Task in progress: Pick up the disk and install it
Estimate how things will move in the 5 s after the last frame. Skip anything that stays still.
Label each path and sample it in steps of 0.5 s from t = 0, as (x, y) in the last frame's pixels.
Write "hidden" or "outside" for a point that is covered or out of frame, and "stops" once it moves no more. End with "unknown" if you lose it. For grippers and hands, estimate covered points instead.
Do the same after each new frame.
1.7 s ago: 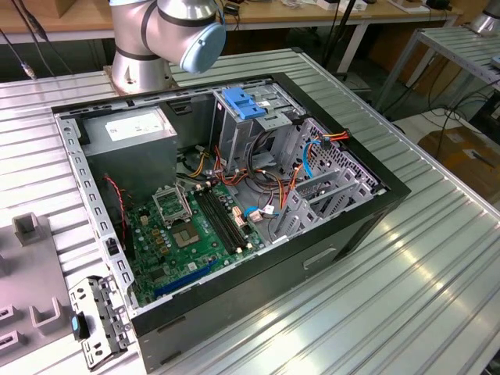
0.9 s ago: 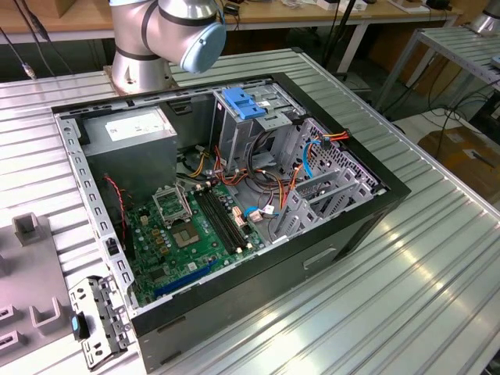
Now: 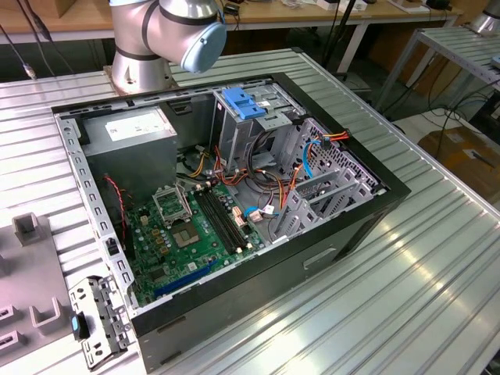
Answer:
hard disk in blue caddy: hidden hidden hidden hidden (3, 129) (6, 120) (10, 110) (15, 92) (19, 81) (24, 76) (28, 73)

